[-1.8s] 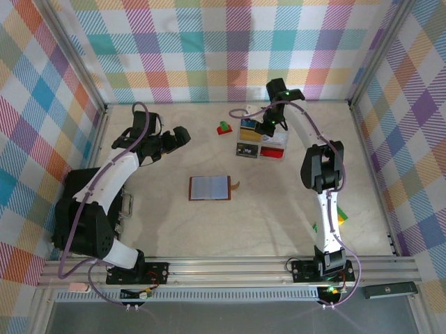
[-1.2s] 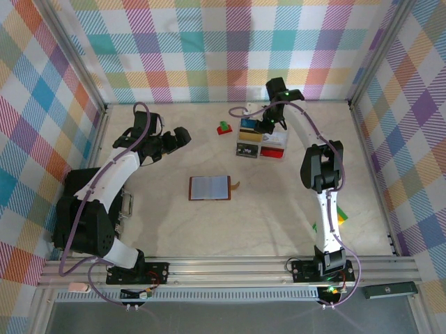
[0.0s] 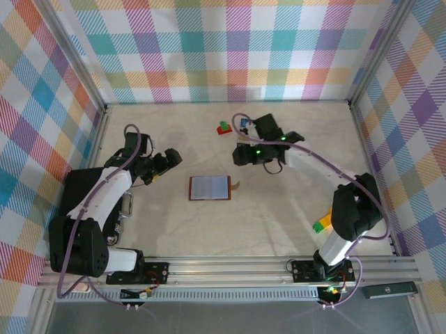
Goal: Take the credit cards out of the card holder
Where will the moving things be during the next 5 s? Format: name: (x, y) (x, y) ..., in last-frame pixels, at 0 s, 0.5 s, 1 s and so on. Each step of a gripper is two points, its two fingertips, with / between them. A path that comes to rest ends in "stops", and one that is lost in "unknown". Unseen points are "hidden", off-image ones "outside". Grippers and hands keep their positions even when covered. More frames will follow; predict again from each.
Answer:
robot's left gripper: (158, 174)/(177, 161) (144, 174)/(161, 158) (142, 177)/(159, 161) (144, 178)/(159, 161) (146, 179)/(161, 162) (156, 181)/(168, 166) (182, 184)/(187, 179) (197, 187)/(197, 187) (196, 188)/(196, 187) (196, 188)/(197, 187) (191, 181)/(193, 178)
robot's right gripper: (236, 160)/(250, 157) (201, 183)/(218, 182) (195, 187)/(213, 184) (196, 190)/(213, 187) (198, 190)/(213, 188) (204, 188)/(213, 187) (205, 189)/(213, 188) (207, 188)/(213, 188) (213, 184)/(222, 183) (217, 177)/(225, 177) (208, 179)/(216, 179)

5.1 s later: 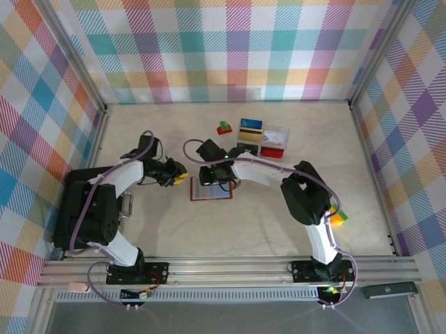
robot's left gripper: (183, 178)/(186, 175) (163, 186)/(171, 174) (161, 187)/(171, 173) (161, 188)/(171, 174) (161, 188)/(171, 174) (161, 187)/(171, 173) (172, 183)/(184, 172) (193, 190)/(199, 186) (199, 188)/(201, 187) stops
robot's right gripper: (204, 181)/(213, 180) (195, 191)/(205, 188) (196, 193)/(206, 190) (200, 192)/(206, 190) (203, 189)/(205, 189) (217, 185)/(221, 185) (217, 175)/(223, 175) (213, 179)/(217, 179) (214, 181)/(217, 182) (213, 183)/(215, 184) (214, 185)/(216, 186)

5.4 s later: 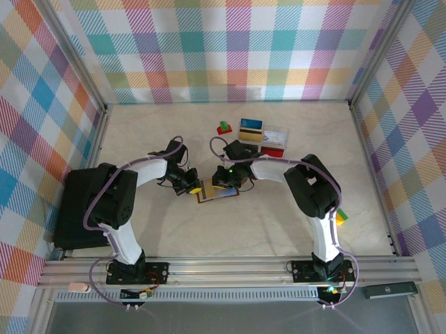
robot's left gripper: (199, 190)/(199, 190) (199, 190)/(199, 190) (199, 190)/(199, 190) (196, 191)/(200, 189) (205, 184)/(206, 183) (205, 189)/(206, 188) stops

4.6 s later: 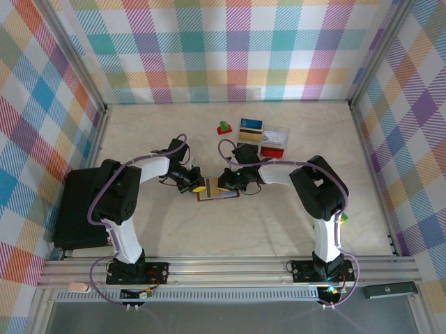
gold card with black stripe: (213, 186) (214, 186) (216, 186) (216, 185) (216, 185) (220, 173) (225, 158) (238, 142) (248, 130) stops
robot's left gripper: (203, 189)/(203, 188) (202, 189)/(204, 188) (202, 188)/(205, 186) (208, 189)/(209, 188) (208, 189)/(208, 188) (205, 188)/(208, 186) (180, 167)/(194, 159) (152, 163)/(174, 151) (151, 153)/(173, 142) stops
robot's right gripper: (219, 187)/(220, 187) (221, 185)/(221, 185) (224, 185)/(224, 185) (220, 183)/(222, 184) (217, 183)/(220, 184) (220, 182)/(220, 182) (232, 153)/(232, 153) (250, 123)/(250, 123) (252, 130)/(252, 130) (253, 127)/(253, 127) (254, 131)/(254, 131)

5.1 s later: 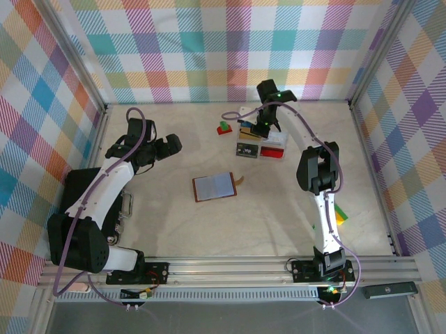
robot's left gripper: (153, 154)/(175, 145) (153, 154)/(175, 145) (151, 156)/(173, 146) (147, 169)/(168, 156) (148, 182)/(167, 168) (143, 183)/(161, 167) (144, 180)/(161, 164) (145, 179)/(162, 163) (146, 179)/(163, 163) (156, 181)/(169, 168) (183, 183)/(187, 179)
robot's right gripper: (254, 131)/(254, 131) (253, 127)/(254, 125) (250, 128)/(255, 119) (233, 147)/(250, 137) (213, 179)/(232, 173) (200, 188)/(219, 180) (199, 189)/(214, 183) (200, 192)/(214, 186) (203, 190)/(215, 186) (206, 188)/(215, 186) (210, 187)/(215, 185)

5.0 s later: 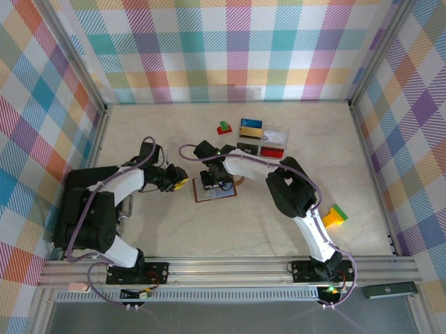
robot's left gripper: (184, 183)/(188, 179) (197, 185)/(199, 184) (198, 185)/(200, 183) (198, 185)/(199, 183) (198, 184)/(200, 182) (170, 178)/(175, 172) (159, 184)/(169, 172) (157, 187)/(169, 173) (157, 187)/(170, 173) (159, 187)/(171, 173) (172, 186)/(184, 174)
robot's right gripper: (210, 187)/(215, 185) (210, 186)/(216, 185) (210, 186)/(216, 185) (223, 181)/(231, 180) (217, 177)/(224, 176) (201, 188)/(209, 185) (200, 196)/(210, 191) (204, 194)/(210, 192) (210, 190)/(212, 189) (224, 184)/(229, 183) (222, 175)/(229, 175)

